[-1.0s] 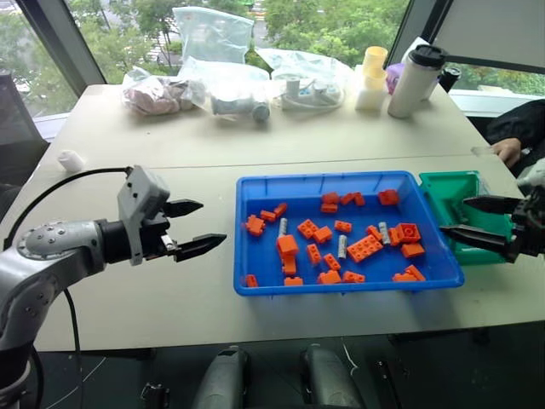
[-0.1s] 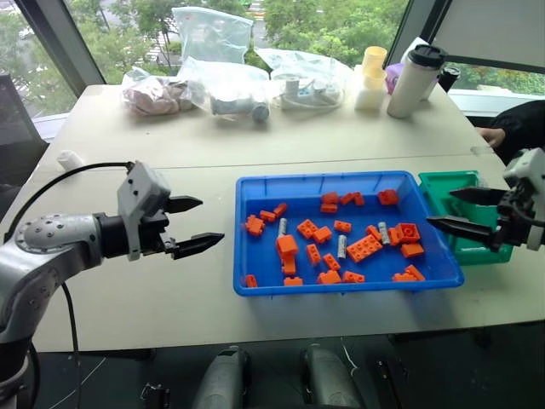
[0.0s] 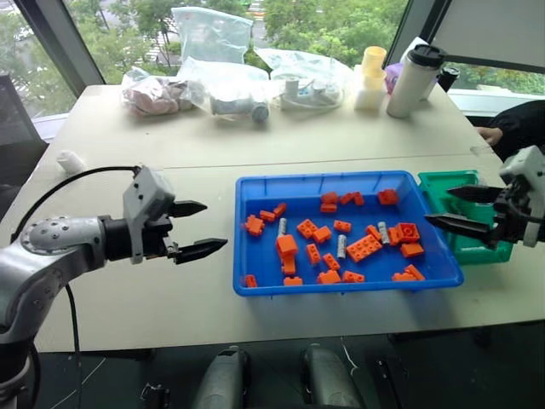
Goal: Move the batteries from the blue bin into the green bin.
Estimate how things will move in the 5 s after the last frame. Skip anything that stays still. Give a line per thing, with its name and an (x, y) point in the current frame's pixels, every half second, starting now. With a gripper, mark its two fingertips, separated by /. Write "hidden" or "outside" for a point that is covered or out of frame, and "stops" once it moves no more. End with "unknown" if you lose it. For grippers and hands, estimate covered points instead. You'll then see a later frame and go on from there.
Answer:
grey battery: (283, 228) (283, 227) (282, 225) (282, 224) (281, 224) (281, 224) (281, 224) (306, 207) (428, 144) (490, 190) (460, 204)
large orange block: (287, 246) (287, 246) (286, 244) (282, 245) (271, 260) (262, 272) (262, 272) (263, 272) (266, 272) (261, 272) (261, 272)
left gripper: (208, 207)/(228, 241) (203, 201)/(212, 244) (213, 215)/(222, 257) (215, 211)/(227, 252) (215, 208)/(228, 248) (215, 206)/(228, 246) (214, 207)/(227, 246) (223, 202)/(236, 243) (264, 185)/(278, 229) (275, 184)/(287, 225) (269, 183)/(281, 223)
right gripper: (445, 191)/(423, 217) (325, 178)/(316, 210) (286, 216)/(286, 248) (284, 226)/(283, 247) (282, 212)/(279, 238) (278, 201)/(272, 230) (281, 212)/(275, 243) (307, 195)/(297, 218) (434, 137)/(408, 150) (506, 176)/(479, 186) (502, 170)/(464, 182)

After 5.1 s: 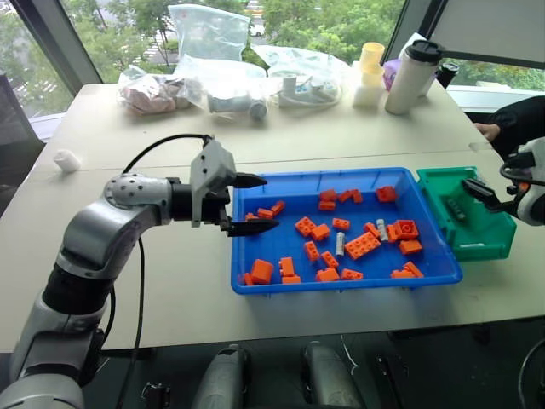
grey battery: (340, 244) (341, 244) (341, 245) (343, 237) (394, 209) (471, 185) (479, 188) hidden hidden hidden hidden
grey battery: (381, 230) hidden hidden hidden hidden (385, 231) (381, 230) (382, 230) (383, 230) (382, 226) (404, 204)
left gripper: (267, 182)/(280, 222) (262, 191)/(272, 232) (257, 202)/(264, 243) (254, 205)/(262, 246) (270, 191)/(276, 233) (286, 176)/(293, 218) (283, 182)/(289, 225) (279, 194)/(281, 239) (278, 207)/(277, 253) (274, 211)/(273, 257) (279, 204)/(280, 249)
right gripper: (501, 169)/(462, 181) (423, 193)/(399, 218) (346, 223)/(341, 259) (342, 223)/(339, 253) (400, 199)/(384, 219) (481, 179)/(454, 193) (465, 181)/(443, 203) (419, 184)/(404, 221) (379, 207)/(380, 245) (377, 210)/(381, 239) (404, 192)/(399, 215)

